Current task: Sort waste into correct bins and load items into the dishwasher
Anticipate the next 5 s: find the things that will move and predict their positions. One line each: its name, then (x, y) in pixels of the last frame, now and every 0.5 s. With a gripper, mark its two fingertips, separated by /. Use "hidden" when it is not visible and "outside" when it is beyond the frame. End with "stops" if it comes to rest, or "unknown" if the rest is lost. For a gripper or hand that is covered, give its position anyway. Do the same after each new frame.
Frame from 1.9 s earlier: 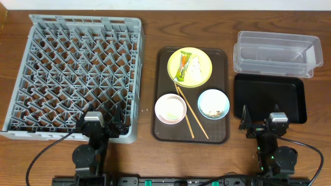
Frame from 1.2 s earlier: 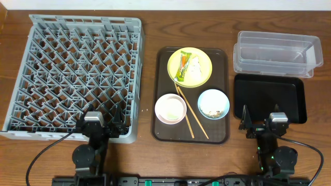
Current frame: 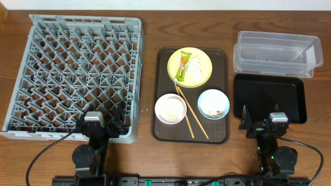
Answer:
crumpled white napkin: (195, 67) (195, 67) (195, 67) (195, 67) (195, 67) (195, 67) (195, 67) (195, 67) (195, 67) (202, 60) hidden
robot's right gripper: (246, 106)/(274, 106) (246, 106)/(274, 106) (246, 106)/(274, 106) (247, 104)/(275, 104) (244, 87)/(272, 88) (234, 75)/(258, 74) (203, 68)/(228, 61) (192, 65)/(211, 62) (190, 75)/(200, 73) (203, 69)/(203, 69) (257, 49)/(259, 49)

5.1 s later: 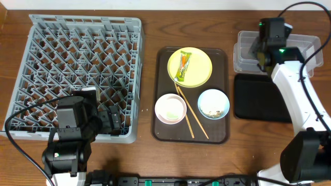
green and orange snack wrapper: (183, 66) (183, 66) (183, 66) hidden hidden hidden (235, 31) hidden hidden (254, 57) (254, 57)
robot's right gripper: (262, 48)/(269, 52) (222, 42)/(242, 47) (176, 59)/(196, 59) (179, 71)/(193, 72) (181, 73)/(190, 74) (187, 76)/(187, 76) (231, 46)/(231, 46) (257, 47)/(270, 55) (222, 87)/(237, 87) (192, 108)/(205, 103) (197, 115)/(205, 113)

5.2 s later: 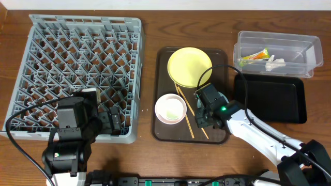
light blue bowl: (214, 104) (214, 104) (212, 102) (235, 89) (246, 89) (252, 93) (263, 94) (279, 93) (285, 89) (285, 83) (281, 87)
rice and food scraps: hidden hidden hidden (241, 90) (248, 96) (258, 103) (265, 106) (271, 107) stops
robot's right gripper: (200, 116)/(204, 115) (201, 116)/(203, 116) (202, 112)/(202, 112) (218, 84)/(218, 84) (241, 83)/(241, 83) (250, 89)/(250, 89) (265, 87)/(265, 87) (289, 90)/(289, 90) (286, 85)/(286, 85) (288, 81)/(288, 81) (286, 80)/(286, 80)

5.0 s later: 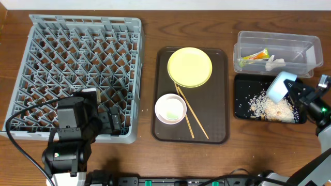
light blue bowl: (281, 87) (281, 85) (280, 81) (267, 71) (254, 61) (222, 56) (200, 51) (193, 60) (189, 69) stops
robot's right gripper: (286, 80)/(286, 80) (285, 79)/(285, 79) (286, 78)/(286, 78) (284, 78)/(284, 78) (257, 59)/(257, 59) (212, 52)/(212, 52) (189, 53)/(189, 53) (179, 76)/(179, 76) (173, 78)/(194, 65) (179, 92)/(192, 86) (176, 107)/(181, 105)

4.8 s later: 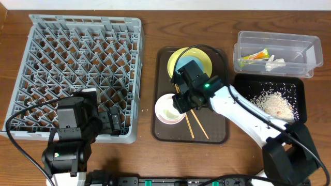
white cup: (172, 108) (177, 94) (183, 79) (176, 81) (170, 82) (166, 82) (165, 80) (164, 78) (147, 73) (101, 84) (89, 101)
robot's left gripper: (94, 103)/(120, 103) (94, 103)/(120, 103) (99, 97)/(124, 95) (142, 77)/(153, 84) (165, 82)/(167, 97) (171, 80)/(172, 93) (173, 81)/(174, 93) (165, 75)/(169, 86) (143, 70)/(153, 75) (90, 84)/(106, 78) (78, 98)/(95, 90)
robot's right gripper: (174, 105)/(184, 101) (179, 107)/(179, 107) (191, 76)/(191, 76) (175, 77)/(175, 77) (170, 77)/(170, 77) (169, 79)/(169, 79) (169, 80)/(170, 78) (173, 78)/(177, 74) (194, 72)/(202, 70) (212, 79)/(226, 78) (216, 80)/(230, 79)

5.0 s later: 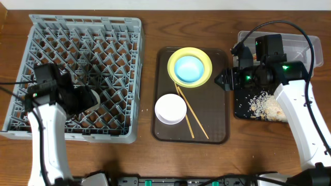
white cup: (89, 101) (89, 104) (90, 106) stops
pale pink bowl: (171, 109) (171, 109) (171, 109) (171, 109) (171, 109) (169, 108) (165, 105) (149, 80) (115, 69) (101, 56) (95, 60)
robot's left gripper: (78, 98)/(95, 90) (81, 104)/(99, 95) (90, 88)/(115, 81) (138, 83)/(164, 86) (173, 95)/(195, 102) (182, 111)/(194, 116) (185, 115)/(186, 116) (177, 85)/(178, 86) (127, 58)/(128, 58) (101, 46)/(101, 46) (97, 51)/(97, 50)
robot's right gripper: (216, 80)/(230, 79) (216, 81)/(230, 80) (223, 86)/(241, 85) (246, 87)/(273, 92) (256, 88)/(282, 96) (256, 88)/(282, 96) (256, 88)/(282, 96) stops

